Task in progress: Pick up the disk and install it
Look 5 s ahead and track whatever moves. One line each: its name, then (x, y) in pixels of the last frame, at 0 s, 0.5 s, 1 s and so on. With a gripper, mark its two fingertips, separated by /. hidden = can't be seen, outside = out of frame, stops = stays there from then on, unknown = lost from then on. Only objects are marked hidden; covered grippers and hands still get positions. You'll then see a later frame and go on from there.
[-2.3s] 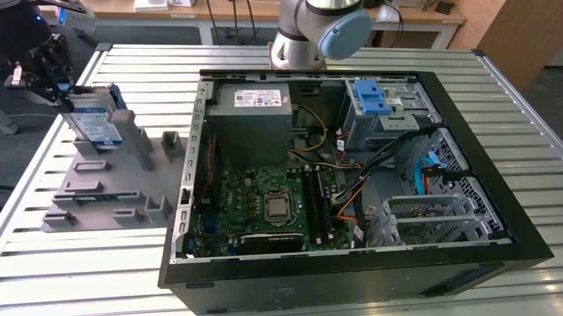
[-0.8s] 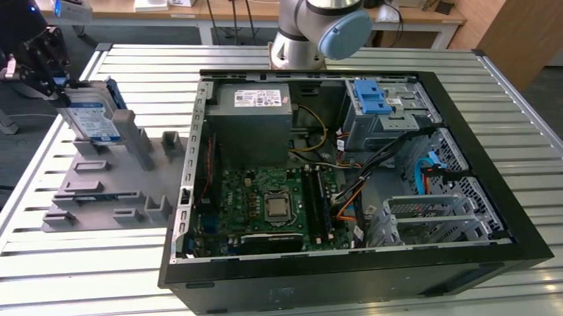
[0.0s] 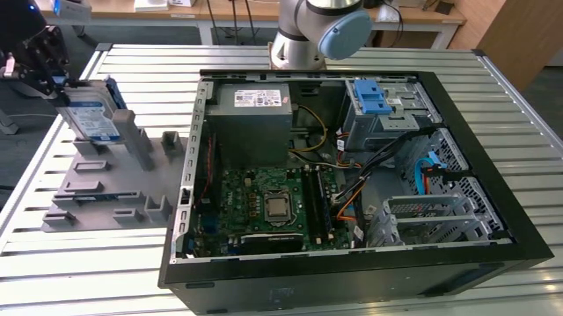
black robot gripper: (64, 103)/(71, 90) (64, 102)/(71, 89) (63, 101)/(70, 88) (62, 100)/(69, 87) (62, 99)/(69, 86) (61, 98)/(68, 85) (60, 96)/(67, 84) (60, 95)/(67, 83) stops

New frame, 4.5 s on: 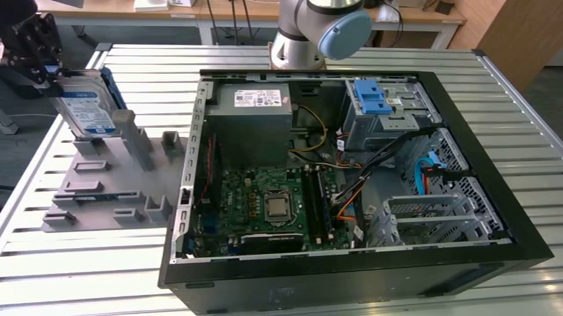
hard disk in blue caddy: (89, 104) (88, 102) (88, 102) (87, 101) (87, 99) (86, 98) (86, 97) stops
black robot gripper: (58, 93)/(65, 81) (57, 92)/(64, 80) (56, 91)/(63, 78) (55, 89)/(62, 77) (54, 88)/(61, 76) (53, 86)/(60, 74) (52, 85)/(59, 73) (51, 84)/(59, 72) stops

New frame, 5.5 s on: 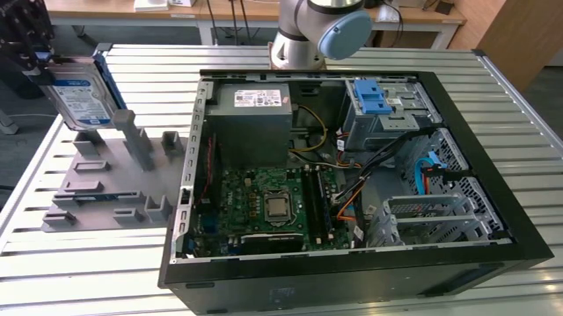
hard disk in blue caddy: (84, 93) (83, 92) (83, 90) (82, 89) (81, 88) (80, 86) (80, 84) (79, 83) (78, 81) stops
black robot gripper: (48, 81)/(56, 68) (48, 79)/(56, 67) (47, 78)/(55, 66) (46, 77)/(54, 65) (44, 75)/(52, 63) (43, 73)/(51, 61) (42, 71)/(50, 59) (40, 70)/(48, 57) (38, 67)/(46, 55) (37, 65)/(45, 53) (36, 64)/(44, 51)

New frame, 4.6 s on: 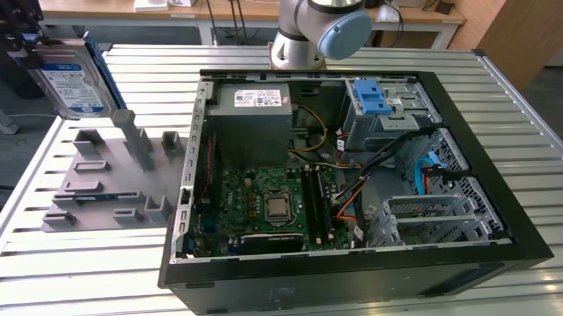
hard disk in blue caddy: (77, 79) (76, 77) (75, 76) (74, 74) (73, 72) (72, 70) (71, 68) (71, 66) (70, 64) (69, 61) (67, 59)
black robot gripper: (37, 65)/(45, 53) (35, 63)/(43, 51) (34, 61)/(42, 49) (33, 59)/(41, 47) (31, 57)/(39, 45) (30, 55)/(38, 43) (28, 53)/(36, 41) (26, 51)/(35, 39) (25, 49)/(34, 36) (23, 46)/(32, 33) (21, 43)/(30, 31)

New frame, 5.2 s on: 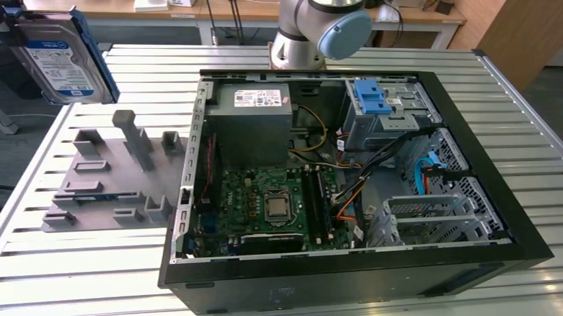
hard disk in blue caddy: (67, 58) (65, 55) (64, 52) (62, 49) (61, 46) (59, 43) (58, 40) (56, 37) (54, 33) stops
black robot gripper: (20, 42)/(29, 30) (18, 39)/(27, 27) (16, 35)/(24, 23) (13, 32)/(22, 19) (10, 28)/(19, 16) (7, 25)/(17, 13) (5, 21)/(14, 9) (2, 17)/(12, 4) outside outside outside

